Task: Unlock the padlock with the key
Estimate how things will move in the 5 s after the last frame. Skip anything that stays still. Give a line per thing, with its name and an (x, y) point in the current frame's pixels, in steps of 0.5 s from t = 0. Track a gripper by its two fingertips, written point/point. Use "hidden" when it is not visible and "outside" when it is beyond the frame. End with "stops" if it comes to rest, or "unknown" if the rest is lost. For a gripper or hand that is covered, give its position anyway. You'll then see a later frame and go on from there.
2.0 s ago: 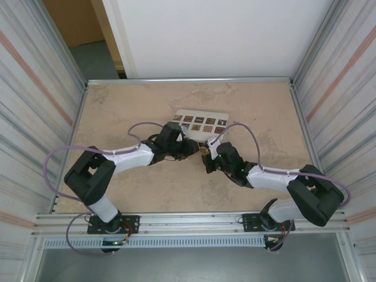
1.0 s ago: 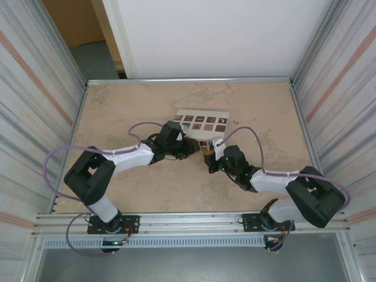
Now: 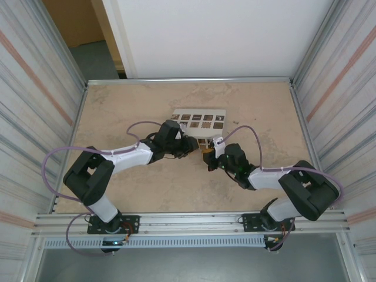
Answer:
white box with picture tiles: (198, 127) (195, 127) (193, 125) (192, 125) (192, 127) (194, 128) (193, 130) stops
small blue padlock: hidden hidden hidden hidden hidden (198, 149) (196, 151) (192, 153) stops
robot's left gripper: (197, 150)/(200, 148) (195, 148)/(198, 146) (195, 146)/(198, 144) (195, 149)/(198, 147) (196, 151)/(198, 150) (190, 158)/(196, 154) (176, 157)/(183, 152) (178, 158)/(183, 153) (184, 160)/(188, 155) (190, 160)/(192, 155) (190, 156)/(191, 152)
robot's right gripper: (203, 151)/(203, 151) (200, 148)/(200, 148) (198, 146)/(198, 146) (198, 149)/(198, 149) (199, 152)/(199, 152) (203, 154)/(203, 154) (200, 156)/(200, 156) (196, 158)/(196, 158) stops

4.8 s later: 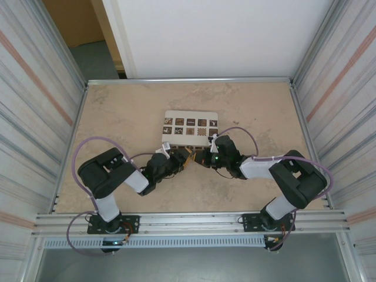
robot's right gripper: (193, 158)/(193, 158) (193, 157)/(193, 157) (193, 156)/(196, 158) (199, 159)/(208, 154) (201, 170)/(208, 156) (195, 167)/(198, 159) (189, 161)/(190, 157) (188, 159)/(189, 157) (188, 158)/(188, 158) (188, 157)/(189, 157) (195, 158)/(195, 158)

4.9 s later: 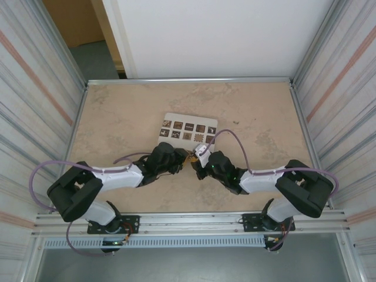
white box with picture tiles: (187, 135) (193, 136) (197, 136) (198, 136) (198, 136) (196, 134) (194, 133) stops
small silver key: hidden hidden (210, 160) (205, 164) (198, 164) (197, 162) (197, 160) stops
robot's left gripper: (187, 158)/(189, 155) (179, 153)/(185, 146) (168, 144)/(178, 140) (155, 143)/(169, 138) (154, 145)/(167, 138) (167, 144)/(179, 138) (167, 148)/(179, 142) (166, 152)/(179, 145) (180, 137)/(187, 135) (185, 139)/(190, 138) (185, 139)/(190, 137)
robot's right gripper: (192, 159)/(192, 159) (204, 159)/(204, 159) (210, 162)/(210, 162) (209, 164)/(210, 164) (211, 161)/(219, 162) (206, 152)/(218, 154) (205, 142)/(217, 144) (207, 142)/(219, 143) (202, 151)/(211, 150) (197, 150)/(204, 149) (195, 150)/(200, 149)

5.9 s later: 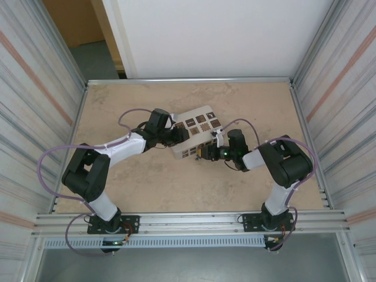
small blue padlock: (199, 155) (201, 155) (202, 153) (204, 147) (206, 142) (210, 139) (216, 152) (218, 172) (219, 186) (218, 189) (217, 191)
small silver key: (197, 159) (199, 160) (201, 158) (203, 152) (206, 145) (209, 143) (216, 156) (219, 177) (220, 191) (219, 194) (218, 197)
robot's left gripper: (185, 139)/(190, 137) (185, 139)/(189, 137) (185, 141)/(189, 139) (186, 142)/(190, 141) (185, 144)/(189, 142) (180, 148)/(185, 146) (159, 147)/(168, 144) (139, 157)/(152, 152) (131, 163)/(147, 157) stops
robot's right gripper: (197, 151)/(200, 150) (200, 150)/(201, 150) (202, 149)/(202, 149) (202, 144)/(202, 144) (207, 136)/(208, 136) (212, 133)/(212, 133) (217, 145)/(217, 145) (216, 171)/(217, 171) (217, 183)/(217, 183) (217, 188)/(217, 188) (212, 188)/(215, 188)

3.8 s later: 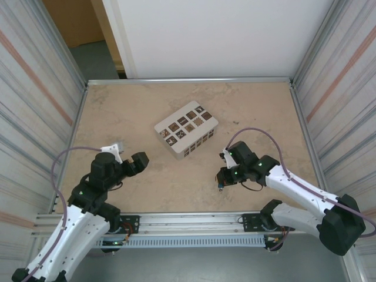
small blue padlock: (220, 185) (219, 188) (217, 190) stops
small silver key: (220, 190) (220, 193) (219, 196) (218, 199) stops
robot's left gripper: (132, 161)/(147, 156) (131, 163)/(146, 158) (131, 165)/(146, 159) (131, 165)/(147, 159) (126, 161)/(144, 155) (115, 152)/(135, 146) (103, 147)/(126, 142) (100, 146)/(122, 142) (101, 146)/(123, 142) (104, 146)/(126, 143) (104, 144)/(126, 141)
robot's right gripper: (218, 179)/(218, 179) (217, 187)/(217, 187) (214, 188)/(214, 188) (211, 186)/(216, 185) (220, 168)/(228, 168) (233, 148)/(251, 149) (248, 143)/(267, 145) (251, 141)/(270, 143) (250, 133)/(270, 133) (252, 134)/(270, 135) (252, 126)/(271, 128)

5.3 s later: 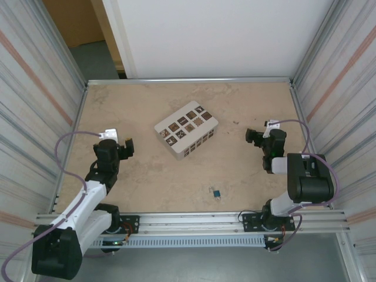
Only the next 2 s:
robot's left gripper: (105, 143)/(127, 140) (106, 139)/(128, 137) (110, 136)/(131, 135) (112, 138)/(132, 138) (110, 128)/(131, 128)

